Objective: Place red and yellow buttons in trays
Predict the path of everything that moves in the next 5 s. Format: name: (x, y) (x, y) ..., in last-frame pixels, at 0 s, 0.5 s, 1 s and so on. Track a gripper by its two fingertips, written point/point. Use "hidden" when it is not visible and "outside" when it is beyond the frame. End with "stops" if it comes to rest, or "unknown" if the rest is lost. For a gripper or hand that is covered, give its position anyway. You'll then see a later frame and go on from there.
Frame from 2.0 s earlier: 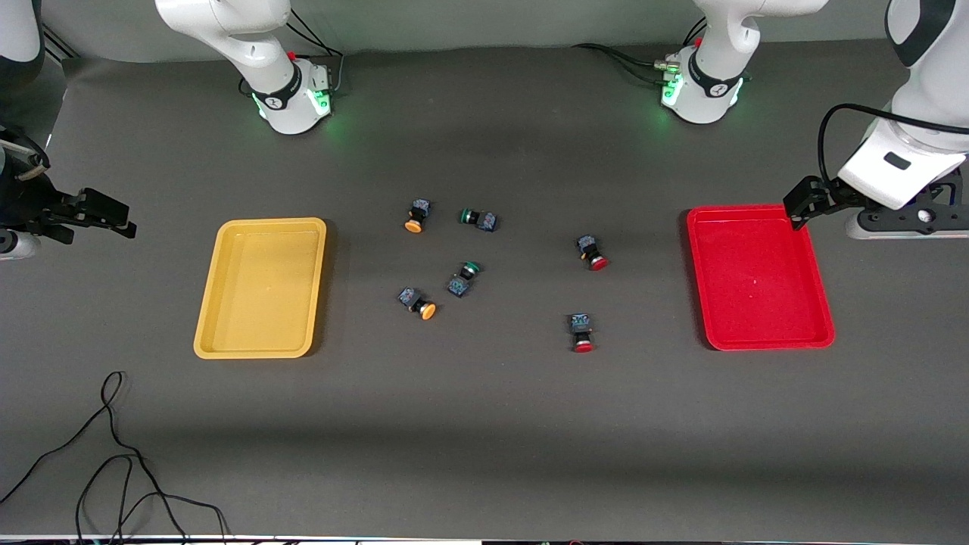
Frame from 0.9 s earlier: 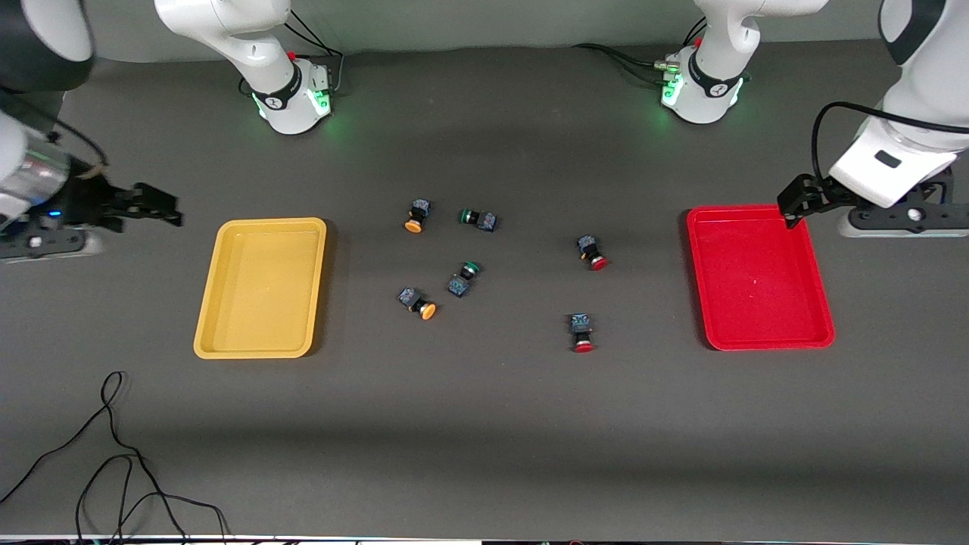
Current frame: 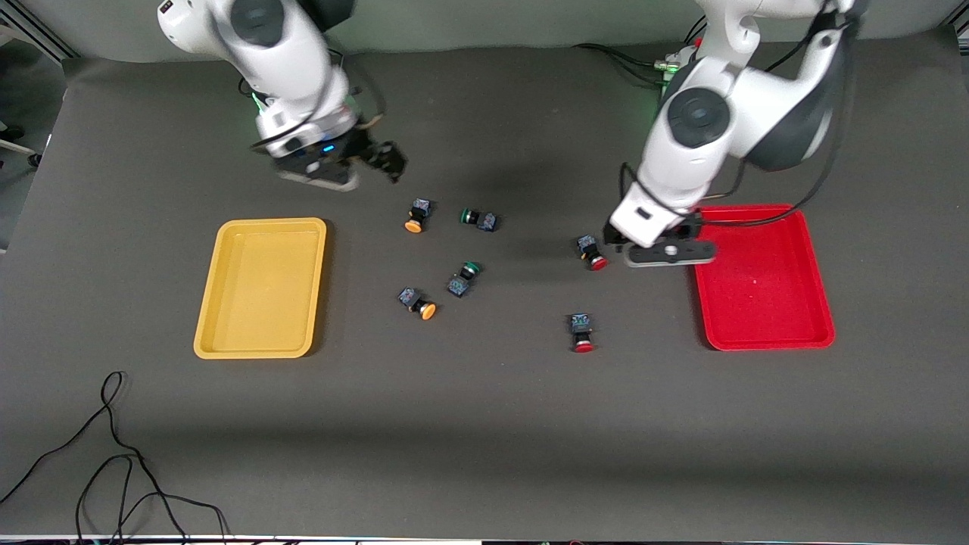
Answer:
yellow push button: (416, 215) (416, 215) (416, 215) hidden hidden hidden hidden (368, 238) (266, 265) (223, 283) (239, 288)
red push button: (592, 253) hidden hidden hidden hidden (587, 245) (587, 248) hidden (571, 254) (568, 257) (563, 262)
robot's left gripper: (622, 248)/(672, 245) (588, 253)/(632, 249) (575, 266)/(615, 262) (573, 271)/(605, 268) (589, 270)/(591, 270) (608, 263)/(615, 262) (586, 269)/(624, 264) (570, 267)/(601, 263) (580, 265)/(595, 264) (586, 266)/(587, 266) (566, 269)/(595, 264)
robot's right gripper: (346, 170)/(391, 180) (385, 158)/(427, 169) (389, 181)/(428, 189) (400, 211)/(435, 220) (402, 218)/(435, 226) (416, 225)/(428, 228) (420, 216)/(433, 220) (370, 236)/(386, 238) (226, 283)/(244, 280) (214, 289)/(229, 288) (236, 296)/(250, 295)

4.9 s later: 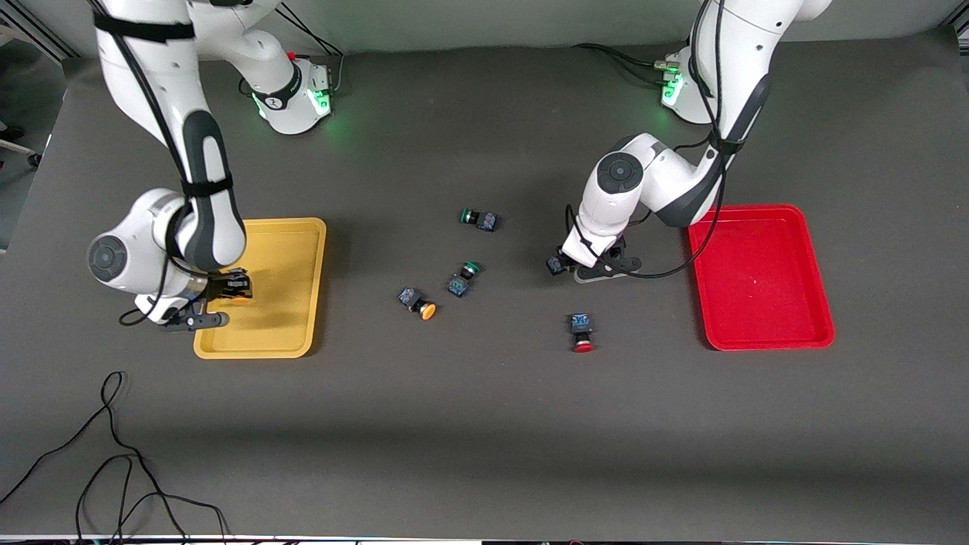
yellow push button: (416, 303) (416, 303) (416, 303) (416, 303) (416, 303) (416, 303) (416, 303) (407, 296) (395, 289) (382, 281) (294, 280)
red push button: (563, 262) (562, 262) (560, 262) (575, 270) (612, 290) (669, 285) (739, 263) (747, 256) (739, 253) (732, 250) hidden
robot's left gripper: (570, 269)/(594, 264) (548, 260)/(586, 256) (543, 259)/(580, 265) (546, 262)/(568, 268) (582, 291)/(603, 294) (647, 287)/(670, 287) (741, 270)/(768, 270) (746, 255)/(769, 253) (722, 250)/(747, 248) (751, 263)/(797, 259) (686, 307)/(734, 300)
robot's right gripper: (235, 295)/(248, 293) (228, 304)/(256, 300) (200, 301)/(241, 295) (229, 297)/(276, 288) (334, 285)/(380, 267) (380, 297)/(420, 274) (396, 311)/(431, 289) (397, 320)/(424, 303) (407, 315)/(422, 306) (375, 295)/(393, 288) (285, 287)/(307, 284)

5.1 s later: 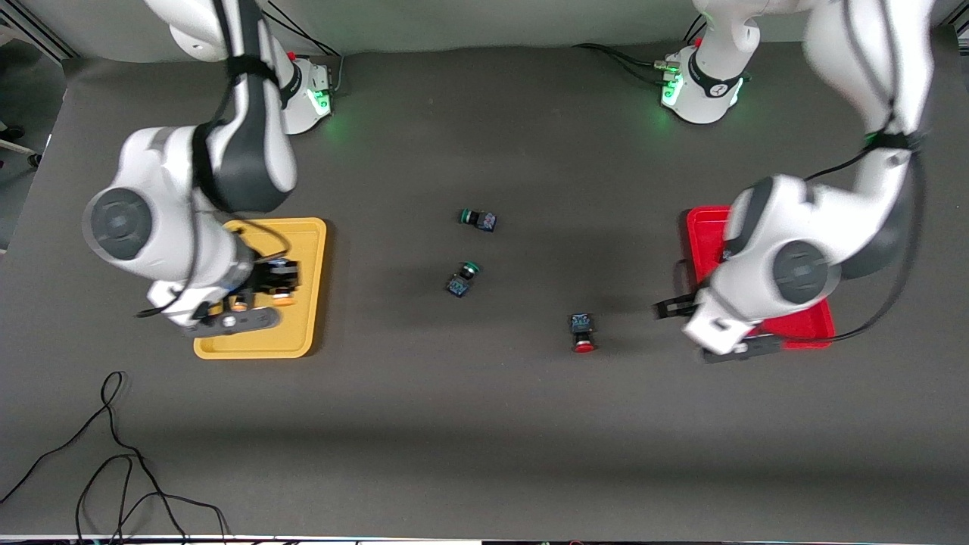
yellow push button: (282, 280) (256, 291) (276, 294) stops
red push button: (581, 333) (581, 333) (581, 333) hidden hidden (698, 315) (804, 297) (800, 284) (772, 280) stops
robot's left gripper: (667, 312)/(714, 303) (592, 334)/(632, 317) (568, 339)/(605, 326) (563, 337)/(585, 330) (583, 339)/(599, 333) (689, 323)/(710, 318) (806, 298)/(826, 296) (785, 287)/(802, 287) (763, 280)/(780, 280) (790, 286)/(836, 286) (842, 284)/(901, 287)
robot's right gripper: (271, 289)/(293, 285) (251, 297)/(270, 295) (267, 297)/(283, 296) (259, 300)/(291, 299) (235, 297)/(276, 293) (209, 283)/(256, 277) (188, 276)/(239, 269) (158, 261)/(210, 255) (125, 244)/(177, 236) (92, 232)/(147, 226) (85, 231)/(141, 226)

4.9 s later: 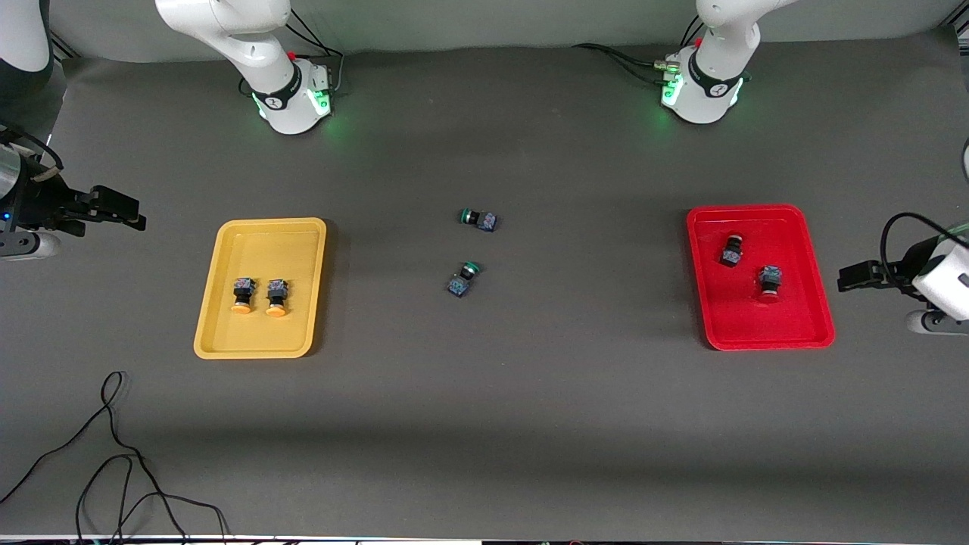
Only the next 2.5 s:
robot's left gripper: (842, 286)/(900, 288) (834, 268)/(899, 274) (810, 256)/(876, 261) (830, 248)/(900, 248) (832, 246)/(901, 246) (847, 230)/(918, 229)

